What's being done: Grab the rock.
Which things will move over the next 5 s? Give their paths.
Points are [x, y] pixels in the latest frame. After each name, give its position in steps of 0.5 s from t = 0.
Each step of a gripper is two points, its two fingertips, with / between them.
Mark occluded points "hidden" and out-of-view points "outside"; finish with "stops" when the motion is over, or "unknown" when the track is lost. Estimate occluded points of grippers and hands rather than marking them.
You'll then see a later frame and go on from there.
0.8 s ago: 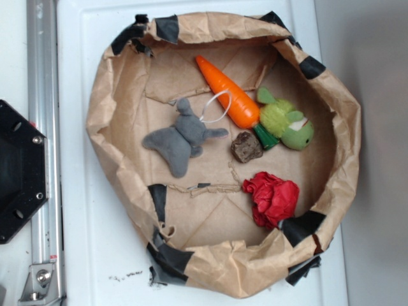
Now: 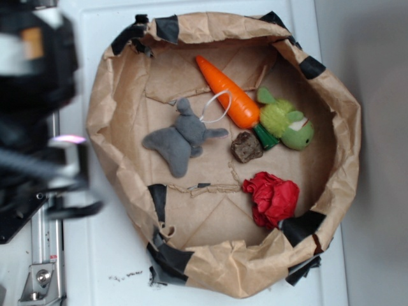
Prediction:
orange toy carrot: [235, 103] [235, 103] [235, 103] [224, 114] [217, 117] hidden hidden hidden hidden hidden hidden
green plush toy: [285, 121] hidden hidden [288, 126] [289, 128] [289, 128] [289, 128] [298, 122] hidden hidden [291, 119]
red crumpled paper: [272, 199] [274, 200] [276, 200] [271, 207] [272, 208] [272, 208] [273, 209] [275, 205] [270, 205] [268, 205] [271, 209]
black robot gripper: outside outside [287, 89]/[287, 137] [275, 98]/[270, 143] [271, 92]/[268, 143] [255, 111]/[239, 157] [242, 121]/[229, 166] [256, 120]/[242, 163] [256, 114]/[243, 156] [255, 113]/[243, 155] [252, 125]/[238, 170]

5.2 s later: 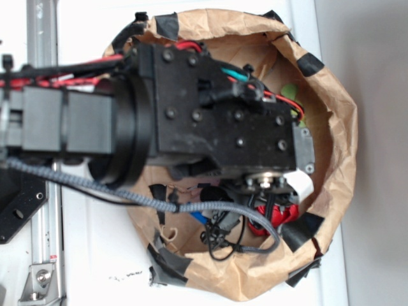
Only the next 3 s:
red crumpled paper: [273, 211] [280, 211] [288, 212] [292, 216] [294, 222] [289, 216] [286, 212]
black robot gripper: [251, 131]/[236, 177] [251, 139]/[237, 184] [252, 147]/[239, 190] [249, 160]/[242, 203] [261, 166]/[255, 204] [245, 152]/[240, 182] [236, 143]/[231, 169]

